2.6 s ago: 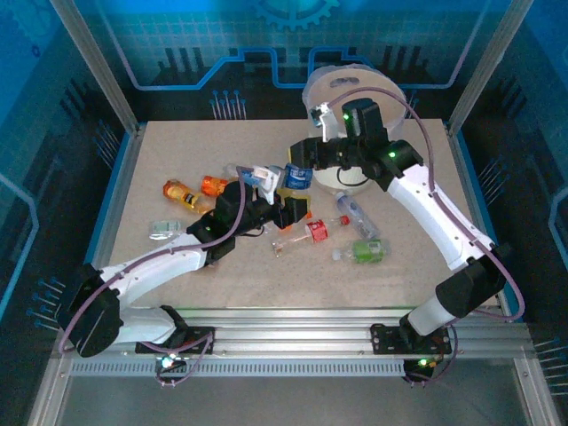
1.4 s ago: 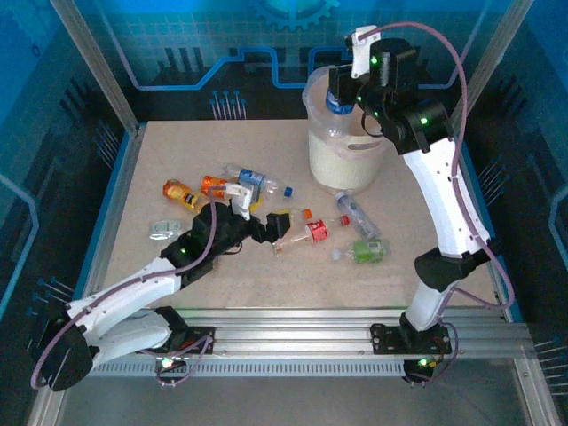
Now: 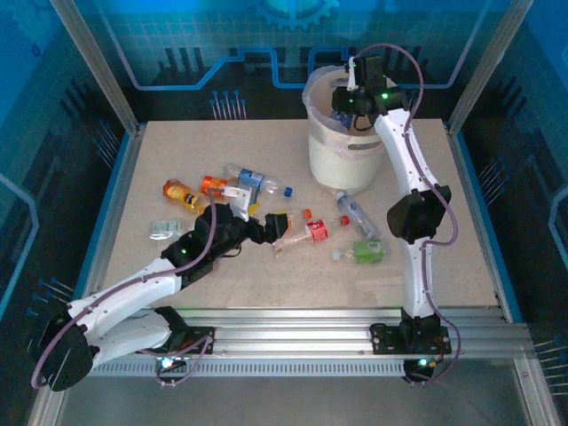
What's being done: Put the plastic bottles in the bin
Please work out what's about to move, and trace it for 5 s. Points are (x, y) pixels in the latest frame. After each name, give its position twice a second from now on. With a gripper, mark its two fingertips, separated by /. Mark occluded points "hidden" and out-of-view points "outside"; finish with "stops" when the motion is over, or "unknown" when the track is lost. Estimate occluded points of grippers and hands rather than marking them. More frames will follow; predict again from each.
cola bottle with red label and cap: (308, 234) (308, 234) (308, 234) (308, 234) (308, 234) (308, 234) (308, 234) (308, 235) (307, 237) (306, 241) (311, 222)
robot's left gripper: (259, 204)/(286, 212) (259, 206)/(286, 214) (257, 207)/(285, 215) (258, 202)/(286, 213) (267, 205)/(293, 219) (287, 213)/(308, 232) (294, 222)/(310, 242) (290, 228)/(305, 247) (288, 235)/(300, 251) (286, 245)/(294, 257) (292, 235)/(301, 247)
robot's right gripper: (337, 101)/(345, 102) (333, 109)/(351, 111) (332, 104)/(362, 106) (347, 102)/(382, 104) (366, 162)/(403, 164) (377, 175)/(414, 180) (378, 178)/(415, 185) (380, 179)/(416, 186) (378, 180)/(414, 187) (377, 180)/(413, 186) (370, 178)/(405, 185)

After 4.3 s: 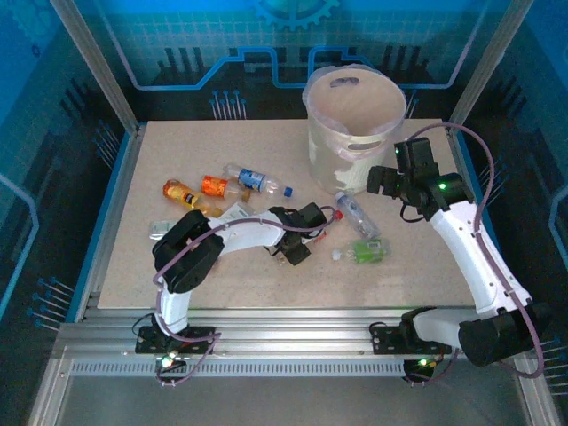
cola bottle with red label and cap: (307, 238) (309, 229) (314, 210) (311, 198) (314, 197) (318, 177) (333, 126) (353, 83) hidden hidden hidden
robot's left gripper: (287, 243)/(297, 256) (290, 242)/(299, 254) (290, 227)/(301, 239) (294, 218)/(305, 229) (300, 216)/(311, 227) (296, 203)/(321, 227) (276, 195)/(305, 215) (269, 195)/(299, 212) (266, 195)/(297, 211) stops
robot's right gripper: (377, 180)/(413, 186) (375, 180)/(410, 187) (350, 171)/(379, 176) (334, 157)/(352, 160) (318, 159)/(327, 160) (319, 144)/(326, 144) (338, 68)/(349, 65) (352, 39)/(365, 35) (354, 53)/(365, 49) (349, 71)/(359, 67) (345, 95)/(355, 91)

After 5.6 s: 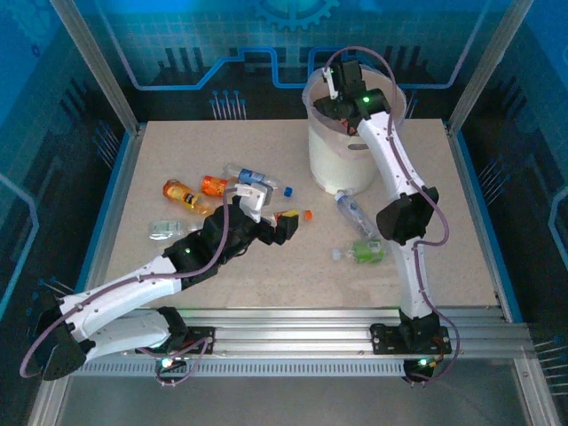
clear bottle with green label: (364, 252) (364, 252) (364, 252) (364, 252) (364, 252) (364, 252) (359, 255) (352, 259) (346, 263) (334, 233) (316, 206)
robot's left gripper: (264, 196)/(294, 211) (266, 199)/(296, 213) (281, 208)/(308, 226) (305, 212)/(329, 233) (340, 223)/(357, 248) (352, 235)/(364, 262) (352, 241)/(363, 266) (355, 252)/(360, 266) (337, 259)/(343, 274) (324, 233)/(335, 247) (311, 209)/(324, 219)
robot's right gripper: (324, 110)/(350, 100) (336, 93)/(373, 87) (373, 158)/(412, 162) (401, 217)/(436, 232) (403, 232)/(432, 253) (402, 232)/(430, 254) (402, 229)/(429, 252) (402, 227)/(428, 250) (395, 225)/(420, 247) (364, 211)/(389, 222) (324, 192)/(347, 197)

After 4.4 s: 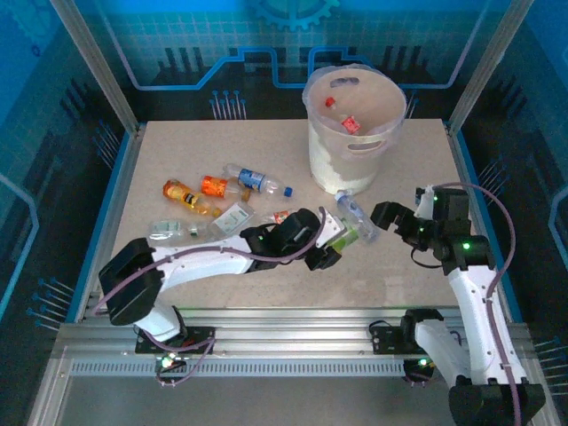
clear bottle with green label: (339, 240) (316, 206) (316, 205) (316, 188) (329, 127) (342, 100) (349, 111) (350, 123) (353, 131) (354, 135) (354, 136)
robot's left gripper: (328, 238)/(338, 253) (311, 210)/(325, 220) (312, 205)/(325, 215) (305, 196)/(331, 215) (293, 194)/(320, 212) (273, 195)/(303, 209) (266, 197)/(297, 209) stops
robot's right gripper: (374, 213)/(398, 227) (330, 196)/(353, 201) (304, 184)/(325, 187) (306, 175)/(319, 176) (318, 98)/(336, 96) (338, 70)/(358, 68) (337, 92)/(356, 88) (332, 112)/(352, 106) (329, 112)/(360, 102) (342, 86)/(379, 79) (357, 154)/(395, 147)

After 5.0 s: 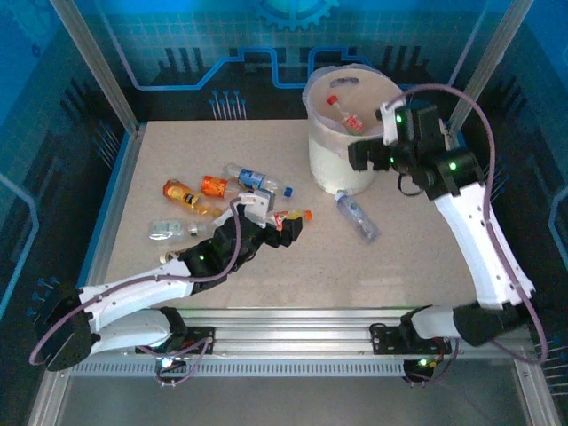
clear bluish bottle with white cap: (358, 217) (358, 217) (358, 217) (358, 217) (358, 217) (356, 218) (353, 220) (366, 220) (392, 194) (397, 152) (379, 128)
robot's right gripper: (356, 150)/(394, 143) (359, 212)/(392, 210) (354, 216)/(384, 216) (349, 220)/(375, 219) (348, 223)/(373, 222) (344, 226)/(368, 225) (344, 227)/(360, 225) (354, 230)/(368, 228) (389, 213)/(404, 214) (390, 137)/(408, 137) (357, 83)/(373, 81)

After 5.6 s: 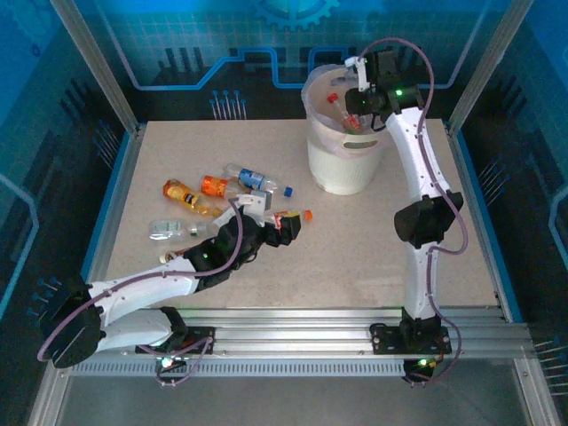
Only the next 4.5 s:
cola bottle with red label and cap: (352, 123) (352, 123) (353, 122) (353, 125) (351, 133) (349, 137) stops
clear bluish bottle with white cap: (358, 98) (355, 113) (351, 120) (343, 127) (334, 135) hidden hidden hidden hidden hidden
white bin with plastic liner: (350, 127) (350, 127) (350, 127) (348, 131) (343, 138) stops
robot's left gripper: (265, 206)/(295, 213) (265, 206)/(295, 213) (265, 206)/(295, 213) (265, 206)/(295, 213) (262, 207)/(292, 214) (254, 203)/(285, 210) (266, 205)/(292, 222) (270, 205)/(293, 224) (268, 209)/(289, 229) (269, 217)/(286, 232)
robot's right gripper: (351, 103)/(365, 100) (351, 123)/(364, 121) (345, 131)/(364, 127) (328, 146)/(351, 139) (311, 154)/(334, 148) (323, 143)/(353, 134) (358, 125)/(396, 116) (381, 154)/(422, 154) (388, 157)/(430, 161) (386, 158)/(426, 162)

